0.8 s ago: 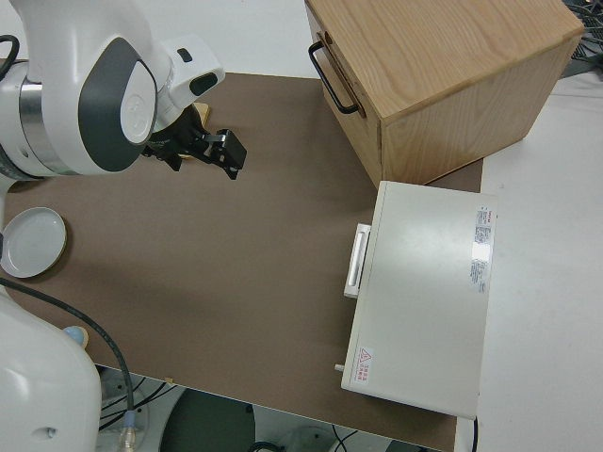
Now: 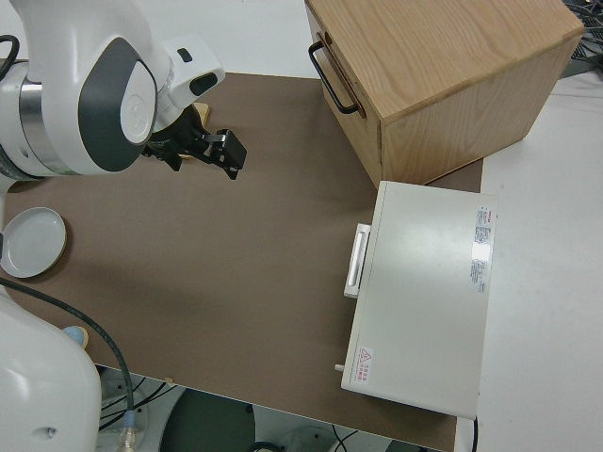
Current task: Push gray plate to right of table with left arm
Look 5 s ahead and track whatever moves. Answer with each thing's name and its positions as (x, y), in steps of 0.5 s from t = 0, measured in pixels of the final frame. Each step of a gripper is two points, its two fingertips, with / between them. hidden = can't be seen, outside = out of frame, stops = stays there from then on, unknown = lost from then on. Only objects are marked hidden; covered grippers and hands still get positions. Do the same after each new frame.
gray plate: (33, 242) (33, 242) (33, 242) (33, 242) (33, 242) (33, 242) (33, 242) (33, 242) (33, 242) (40, 243) (47, 244)
left gripper: outside outside outside outside outside outside (9, 237)/(7, 242) (12, 239)/(10, 244) (15, 241)/(13, 246) (20, 242)/(18, 248) (26, 244)/(24, 250)

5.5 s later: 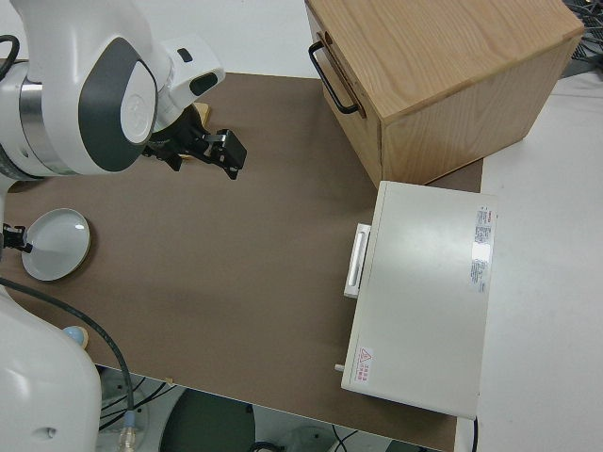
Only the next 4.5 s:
gray plate: (56, 245) (84, 255) (109, 262) (126, 264) (143, 265) (162, 266) (180, 266) (187, 266) stops
left gripper: (32, 246)/(30, 251) (59, 258)/(57, 264) (82, 267)/(80, 272) (99, 270)/(98, 276) (116, 273)/(115, 278) (136, 274)/(135, 280) (155, 275)/(154, 281) (138, 257)/(137, 263) (97, 226)/(95, 231) (56, 194)/(53, 200)

